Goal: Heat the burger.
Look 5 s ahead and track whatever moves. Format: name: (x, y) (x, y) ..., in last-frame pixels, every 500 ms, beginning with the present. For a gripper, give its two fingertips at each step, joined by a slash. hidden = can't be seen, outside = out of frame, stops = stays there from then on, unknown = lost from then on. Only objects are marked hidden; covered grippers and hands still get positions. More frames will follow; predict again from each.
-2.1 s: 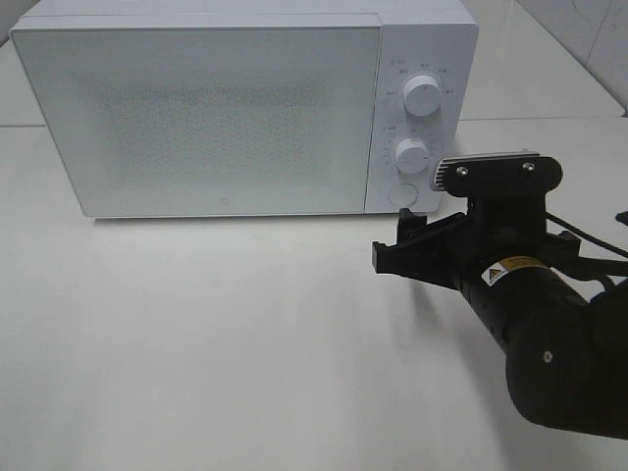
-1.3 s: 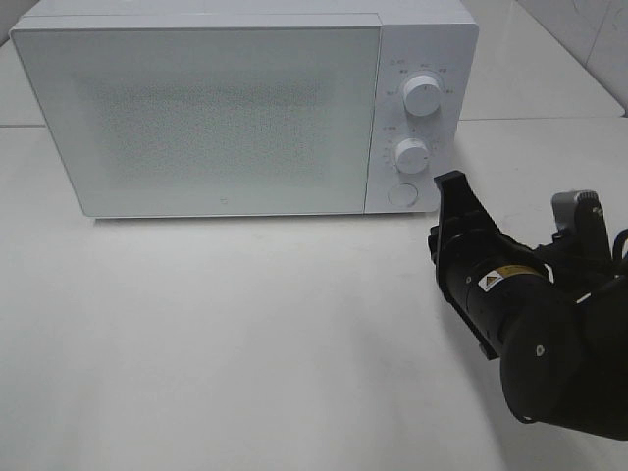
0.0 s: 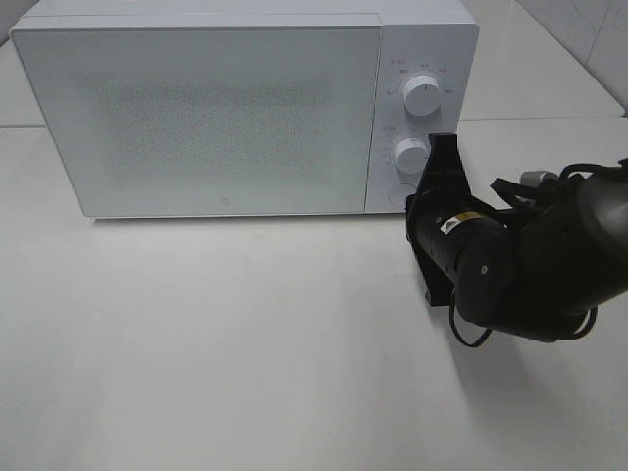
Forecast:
white microwave door: (208, 121) (208, 121) (208, 121) (203, 128) (180, 163) (159, 193) (146, 204) (140, 208) stops
right gripper: (410, 198)/(410, 208) (400, 189)/(400, 199) (399, 189)/(399, 199) (397, 189)/(397, 198) (396, 189)/(396, 198) (395, 188)/(395, 197) (394, 187)/(394, 197) (382, 201)/(381, 210) (364, 224)/(360, 232) (366, 243)/(360, 250) (397, 244)/(392, 253)

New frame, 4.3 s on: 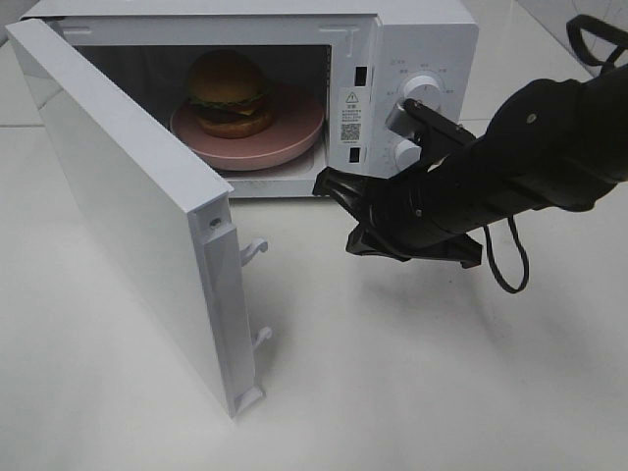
right gripper: (353, 242)/(347, 249) (384, 243)/(379, 252) (415, 245)/(411, 255) (435, 247)/(431, 257) (440, 250)/(435, 259) (394, 227)/(389, 235) (349, 209)/(343, 217) (316, 191)/(311, 200) (288, 178)/(283, 193) (269, 166)/(264, 188) (263, 160)/(258, 184)

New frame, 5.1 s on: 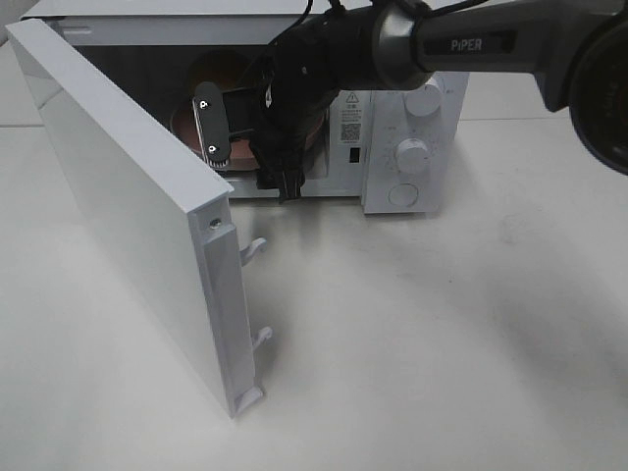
pink plate: (247, 127) (247, 127) (247, 128) (245, 129) (234, 132) (234, 138) (244, 154) (275, 169) (321, 188) (370, 209) (418, 229)
burger: (231, 94) (231, 95) (231, 96) (228, 97) (214, 99) (213, 102) (219, 118) (247, 131) (290, 142) (336, 152) (381, 163)
right gripper: (263, 160)/(258, 184) (257, 163)/(253, 182) (252, 166)/(248, 180) (248, 169)/(245, 178) (249, 173)/(248, 182) (264, 178)/(264, 187) (285, 194)/(285, 204) (321, 210)/(322, 222) (370, 237)/(373, 251) (420, 268)/(427, 287) (470, 300)/(480, 323)

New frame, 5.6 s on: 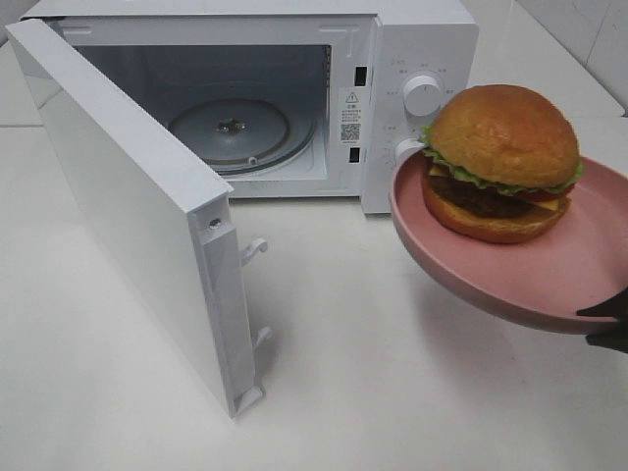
pink plate: (542, 236) (596, 230) (626, 226) hidden hidden hidden (626, 351) stops
right gripper: (576, 313)/(586, 339) outside outside outside outside (626, 373)/(626, 391) (610, 376)/(603, 395) (604, 379)/(592, 401) (605, 376)/(588, 402) (609, 354)/(582, 379) (612, 324)/(572, 341)

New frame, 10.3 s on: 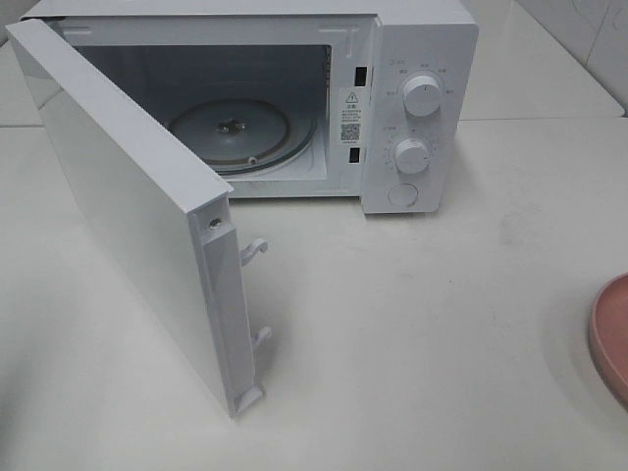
white microwave door: (140, 208) (140, 208) (140, 208) (140, 208) (179, 179) (202, 140) (206, 127) (208, 122) stops
left gripper: outside outside outside (69, 172)/(77, 178) (149, 156)/(158, 161) (224, 98)/(233, 101) (256, 80)/(265, 82) (301, 88)/(311, 90) (317, 92)/(327, 95) (320, 128)/(330, 132) (297, 169)/(307, 174)

